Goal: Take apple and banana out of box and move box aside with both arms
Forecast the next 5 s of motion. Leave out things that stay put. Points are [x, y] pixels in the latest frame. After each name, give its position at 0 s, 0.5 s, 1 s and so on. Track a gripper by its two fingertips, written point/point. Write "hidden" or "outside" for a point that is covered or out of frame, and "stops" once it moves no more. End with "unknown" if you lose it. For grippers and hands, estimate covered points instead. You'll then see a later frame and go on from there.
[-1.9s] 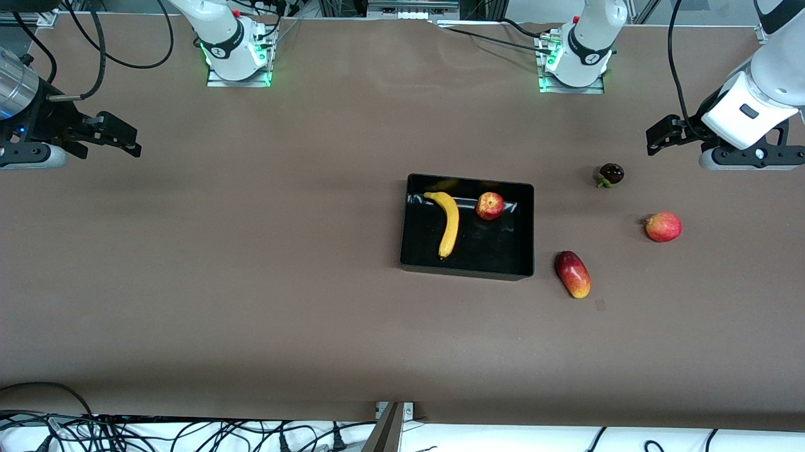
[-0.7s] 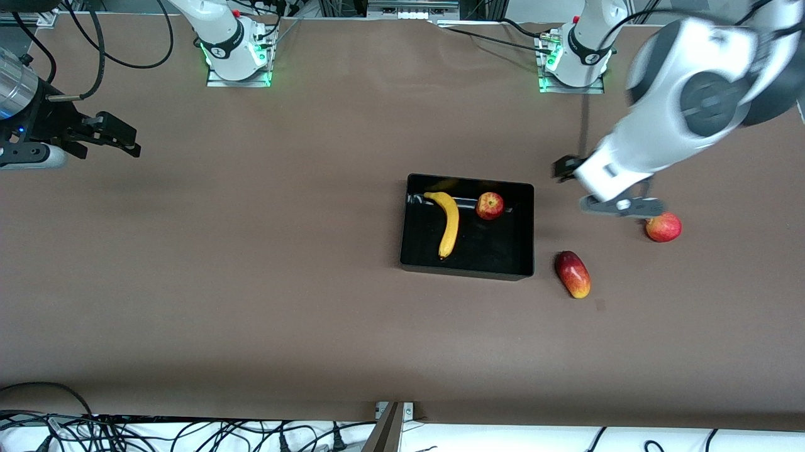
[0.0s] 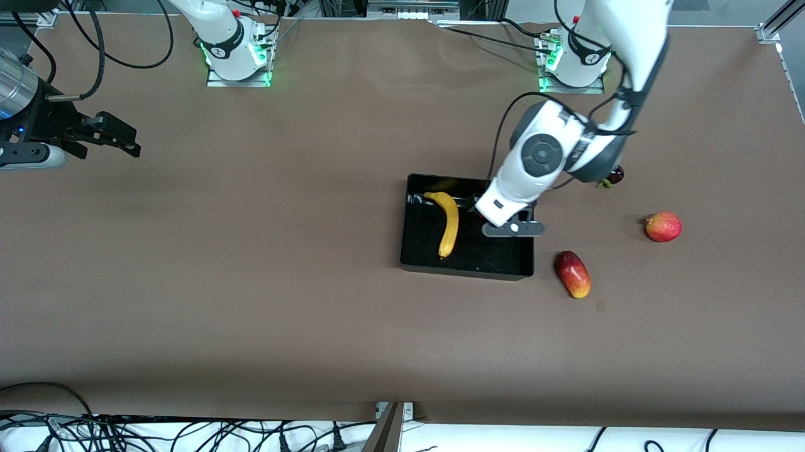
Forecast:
red-yellow apple: hidden hidden hidden hidden hidden [594, 188] hidden hidden hidden [571, 192] [571, 192]
robot's left gripper: [476, 211]/[511, 210] [474, 209]/[507, 210] [476, 208]/[504, 209] [478, 214]/[502, 214] [536, 206]/[562, 210] [576, 192]/[600, 198] [559, 194]/[580, 200] [557, 198]/[589, 207] [523, 209]/[561, 216] [449, 217]/[483, 222] [436, 220]/[468, 224]

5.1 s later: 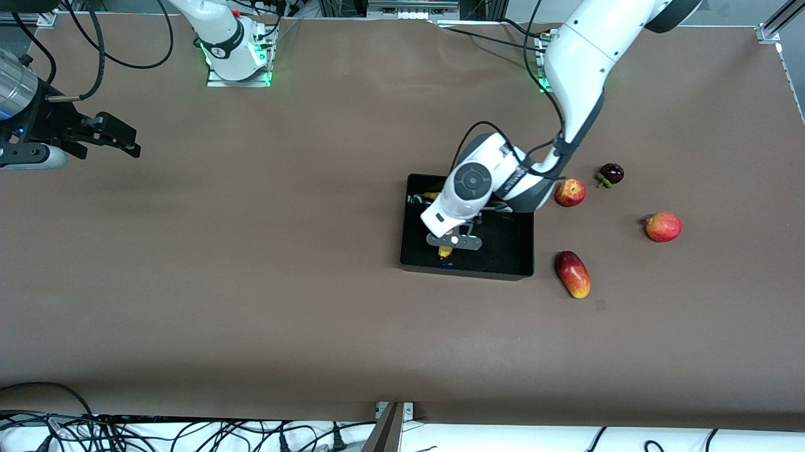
yellow banana: [447, 222] [447, 222] [450, 221] [472, 217] [576, 228] [625, 240] [616, 246] stops
robot's left gripper: [432, 219]/[464, 222] [437, 221]/[458, 222] [446, 222]/[458, 223] [467, 214]/[480, 214] [591, 232]/[606, 234] [621, 245]/[634, 248] [611, 248]/[626, 252] [613, 250]/[648, 258] [644, 221]/[690, 232] [665, 191]/[715, 199] [659, 172]/[710, 172]
robot's right gripper: [87, 154]/[136, 153] [89, 154]/[138, 153] [89, 154]/[138, 153] [90, 154]/[139, 153] [91, 154]/[140, 153] [91, 154]/[140, 153] [91, 154]/[140, 153] [91, 154]/[140, 153] [92, 155]/[140, 153] [90, 156]/[140, 154] [118, 155]/[166, 150]

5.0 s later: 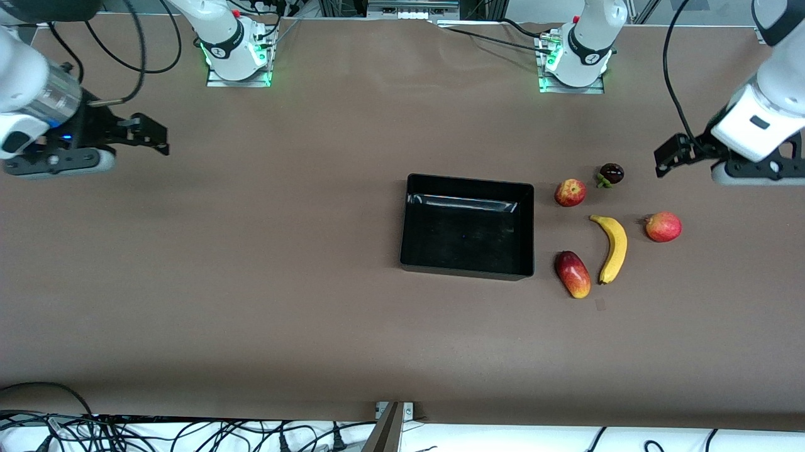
black rectangular box: [468, 227] [468, 227] [468, 227] [468, 227] [468, 227] [468, 227] [468, 227] [448, 238] [394, 260] [311, 265] [250, 253]
robot's left gripper: [659, 174]/[710, 173] [661, 158]/[712, 158] [662, 158]/[712, 158] [661, 158]/[712, 158] [660, 157]/[711, 158] stops
robot's right gripper: [116, 156]/[165, 151] [190, 155]/[237, 145] [280, 170]/[322, 165] [356, 178]/[394, 177] [388, 180]/[422, 183] [391, 186]/[425, 188] [395, 193]/[415, 194] [392, 208]/[394, 209] [326, 229]/[328, 229] [236, 236]/[237, 236] [181, 226]/[183, 226]

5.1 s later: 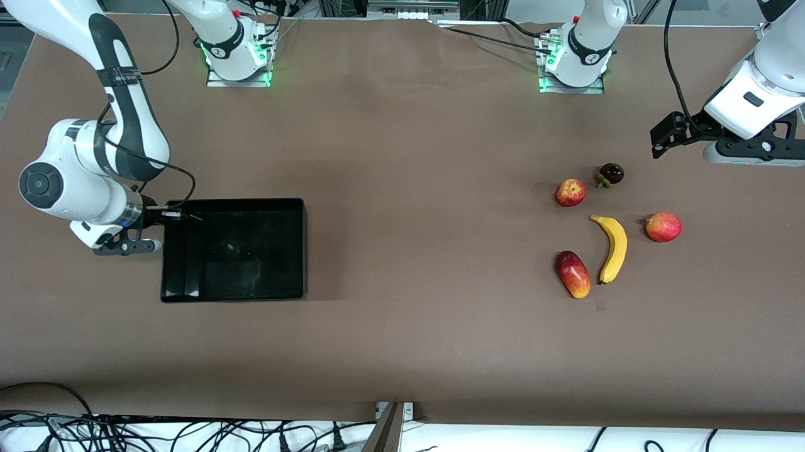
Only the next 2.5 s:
robot's right gripper: [174, 223]/[175, 223] [173, 217]/[175, 217] [163, 217]/[180, 216] [132, 212]/[170, 207] [102, 185]/[148, 176] [100, 165]/[146, 157]

